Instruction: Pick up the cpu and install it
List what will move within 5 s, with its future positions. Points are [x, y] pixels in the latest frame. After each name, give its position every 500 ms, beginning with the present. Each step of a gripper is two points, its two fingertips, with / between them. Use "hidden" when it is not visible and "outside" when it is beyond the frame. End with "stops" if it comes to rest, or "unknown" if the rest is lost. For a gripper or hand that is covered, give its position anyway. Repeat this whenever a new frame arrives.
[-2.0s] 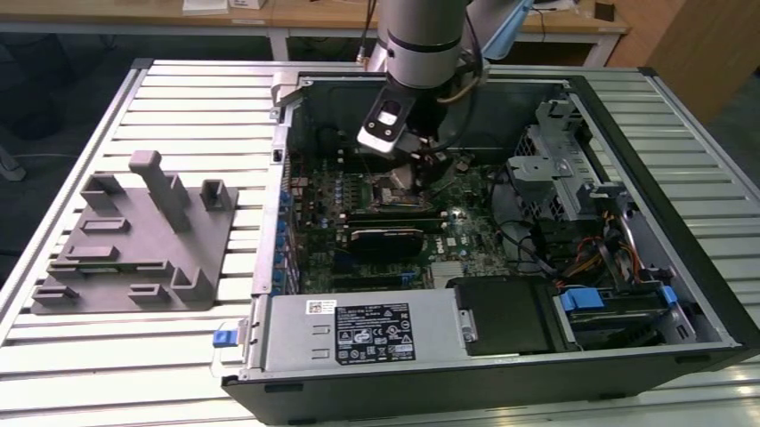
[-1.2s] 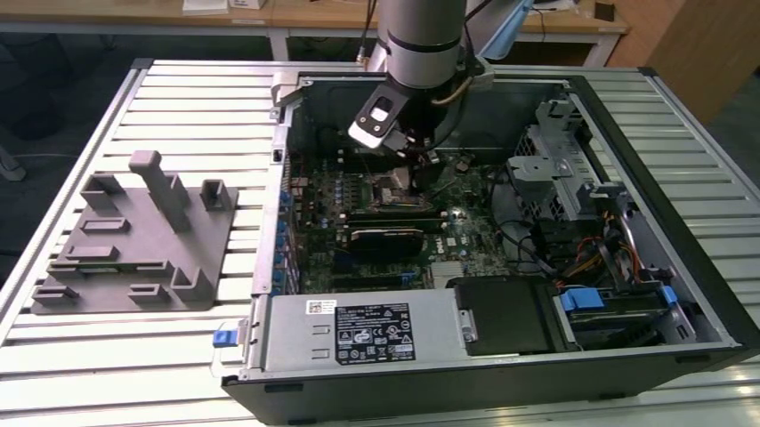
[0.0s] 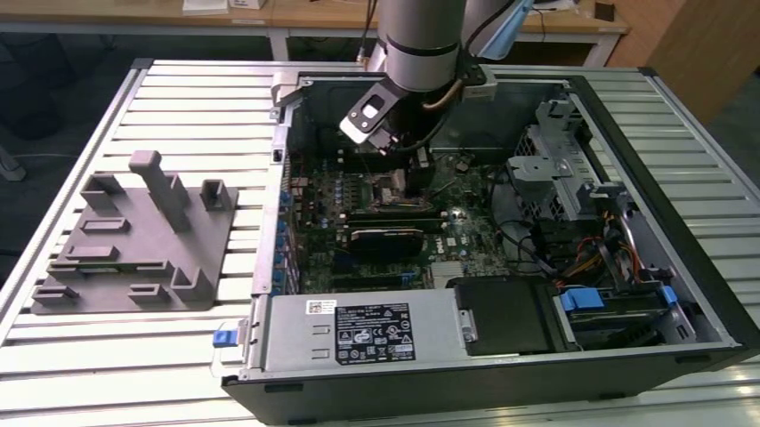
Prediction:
silver square CPU: [407, 179] [406, 180] [404, 181] [401, 183] [400, 184] [400, 184] stops
gripper: [411, 195]/[406, 172] [409, 194]/[404, 172] [406, 196]/[402, 173] [405, 197]/[400, 175] [404, 197]/[400, 175] [402, 199]/[398, 177] [401, 201]/[397, 179] stops

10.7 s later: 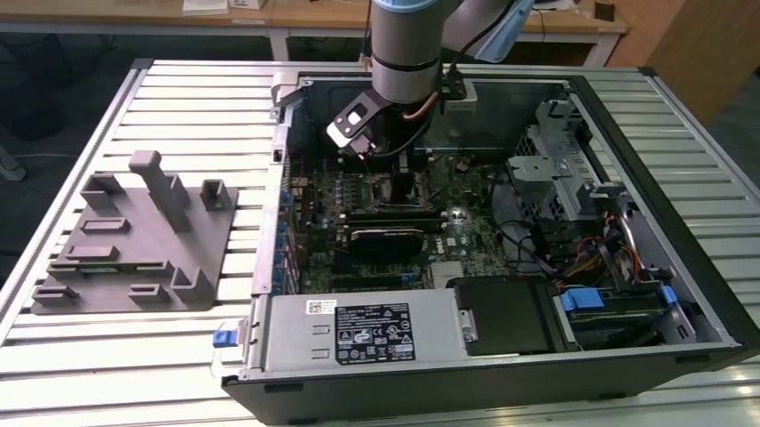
gripper: [397, 200]/[396, 174] [397, 199]/[396, 174] [397, 197]/[396, 178] [397, 192]/[396, 184] [397, 188]/[397, 187] stops

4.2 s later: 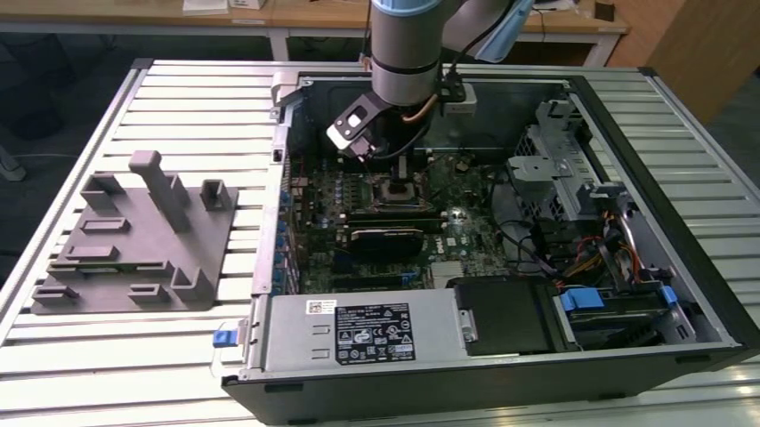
gripper: [396, 190]/[396, 189] [396, 190]/[396, 190] [396, 190]/[396, 190] [397, 184]/[397, 183] [398, 176]/[398, 176] [399, 170]/[399, 169] stops

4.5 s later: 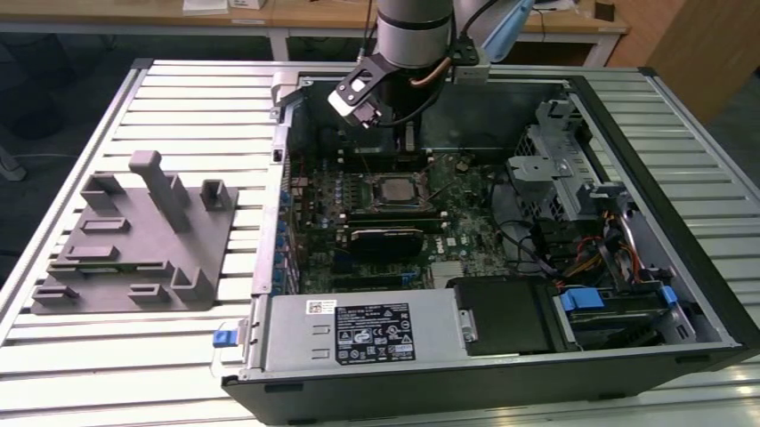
gripper: [402, 168]/[402, 168] [402, 167]/[402, 166] [403, 163]/[403, 163] [403, 159]/[403, 159] [404, 156]/[404, 156] [404, 156]/[404, 156] [405, 156]/[405, 156] [408, 156]/[408, 156] [411, 156]/[411, 156] [415, 156]/[415, 156] [419, 156]/[419, 156]

